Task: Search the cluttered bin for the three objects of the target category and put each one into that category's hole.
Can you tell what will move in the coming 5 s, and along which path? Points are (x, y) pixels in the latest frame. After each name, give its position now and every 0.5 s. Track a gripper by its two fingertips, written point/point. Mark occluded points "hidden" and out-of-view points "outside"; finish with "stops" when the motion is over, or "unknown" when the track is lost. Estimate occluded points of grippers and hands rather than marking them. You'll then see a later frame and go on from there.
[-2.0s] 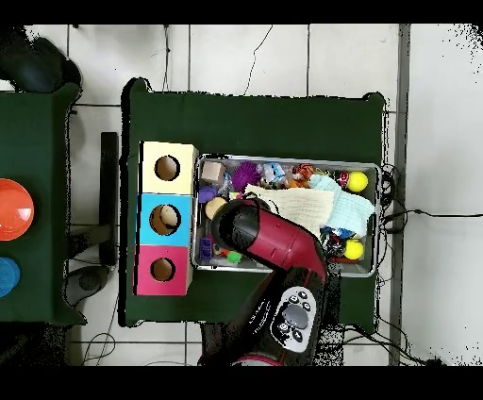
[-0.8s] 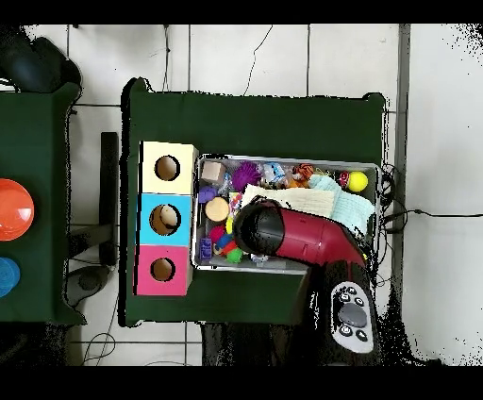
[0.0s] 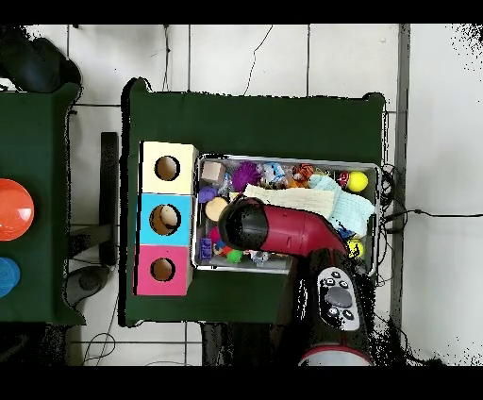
cream knitted cloth: (288, 217) (288, 217) (288, 217) (282, 218) (276, 218) (272, 218) (272, 218) (274, 216) stops
gripper: (250, 203)/(264, 209) (243, 204)/(256, 211) (240, 201)/(252, 207) (232, 201)/(245, 206) (221, 200)/(234, 205) (221, 200)/(234, 205) (226, 198)/(239, 204) (246, 189)/(259, 196) (255, 191)/(268, 197) (255, 192)/(268, 198) (259, 192)/(272, 197)

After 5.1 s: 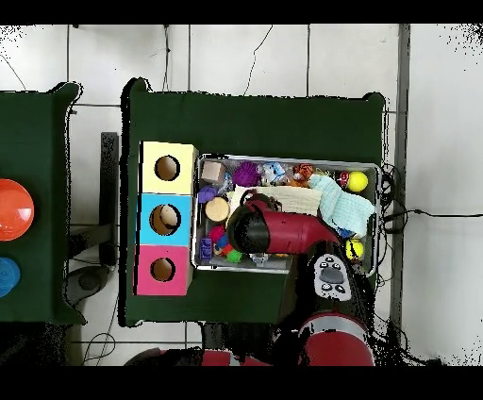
gripper: (259, 190)/(272, 195) (260, 188)/(274, 192) (262, 189)/(275, 193) (265, 190)/(278, 194) (268, 194)/(281, 199) (270, 203)/(282, 208) (269, 202)/(281, 207) (269, 202)/(281, 207) (274, 205)/(274, 205) (275, 207)/(275, 207) (286, 222)/(286, 222)

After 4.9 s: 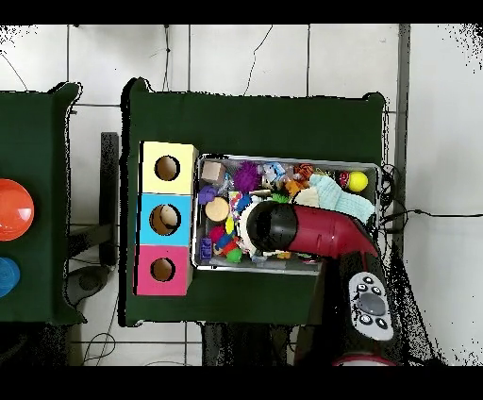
cream knitted cloth: (278, 223) (285, 230) (293, 229) (296, 230) (299, 238) stops
gripper: (283, 218)/(283, 218) (307, 226)/(307, 226) (324, 226)/(324, 226) (322, 221)/(322, 221) (313, 213)/(327, 219) (306, 210)/(320, 216) (300, 210)/(314, 216) (283, 218)/(298, 223) (271, 218)/(286, 223) (262, 221)/(276, 225) (250, 214)/(263, 218)

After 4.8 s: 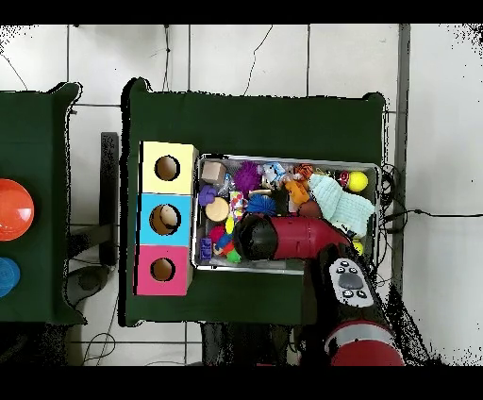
gripper: (255, 217)/(269, 221) (242, 208)/(256, 213) (231, 202)/(246, 208) (241, 185)/(255, 190) (254, 171)/(267, 176) (243, 175)/(257, 179) (230, 188)/(244, 192) (234, 197)/(248, 201) (242, 200)/(255, 204) stops

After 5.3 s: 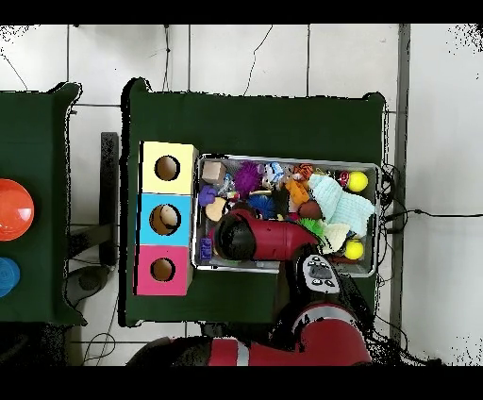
multicolored spotted plush toy: (236, 206) (235, 206) (232, 207) (232, 208) (232, 208) (232, 209) (232, 210) (230, 214) (218, 225) (212, 230) (217, 219)
gripper: (239, 200)/(251, 204) (236, 199)/(248, 204) (228, 204)/(240, 210) (228, 203)/(240, 210) (229, 203)/(241, 210) (234, 208)/(240, 212) (238, 210)/(238, 210) (235, 212)/(235, 212) (222, 239)/(222, 239) (229, 239)/(229, 239) (237, 228)/(237, 228)

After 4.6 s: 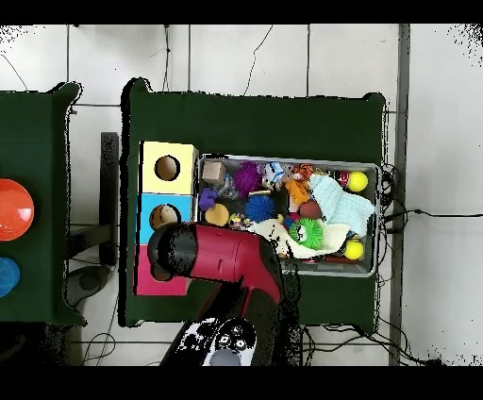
multicolored spotted plush toy: (214, 228) (218, 216) (211, 203) (197, 194) (187, 188) (180, 181) (172, 173) (166, 168) stops
gripper: (230, 238)/(230, 238) (237, 225)/(237, 225) (222, 204)/(222, 204) (200, 195)/(200, 195) (187, 191)/(187, 191) (181, 186)/(181, 186) (173, 172)/(173, 172) (164, 169)/(164, 169) (165, 166)/(165, 166) (177, 164)/(177, 164) (170, 157)/(179, 164)

